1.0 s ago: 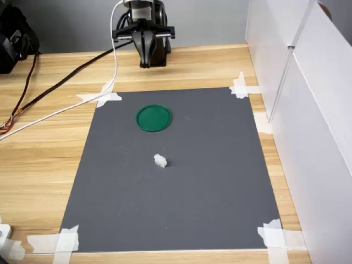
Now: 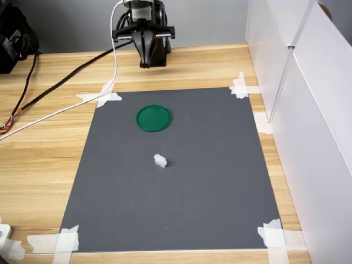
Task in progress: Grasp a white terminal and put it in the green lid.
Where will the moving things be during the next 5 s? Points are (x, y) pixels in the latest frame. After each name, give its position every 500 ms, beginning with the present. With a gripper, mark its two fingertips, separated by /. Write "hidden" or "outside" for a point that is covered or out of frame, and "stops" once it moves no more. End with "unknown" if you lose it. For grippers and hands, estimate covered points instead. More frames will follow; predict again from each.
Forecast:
gripper: (147, 67)/(147, 67) (148, 66)/(148, 66) (148, 63)/(148, 63) (139, 70)/(139, 70) (148, 85)/(148, 85) (165, 91)/(152, 98) (175, 91)/(140, 112) (170, 105)/(140, 130) (164, 122)/(139, 147) (168, 132)/(146, 155) (168, 144)/(147, 167)

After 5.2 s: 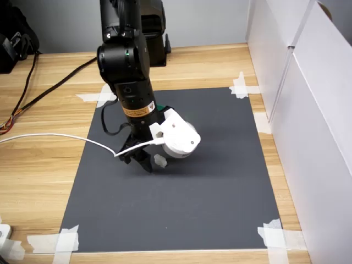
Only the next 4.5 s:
white terminal: (160, 161) (161, 161) (161, 157) (160, 127) (158, 100) (153, 106) (150, 110) stops
gripper: (168, 147)/(148, 170) (165, 152)/(151, 168) (162, 158)/(159, 162) (159, 124)/(155, 127) (156, 96)/(153, 99) (153, 104)/(150, 107) (153, 106)/(143, 116) (158, 98)/(132, 105) (131, 36)/(130, 36) (125, 7)/(125, 7)

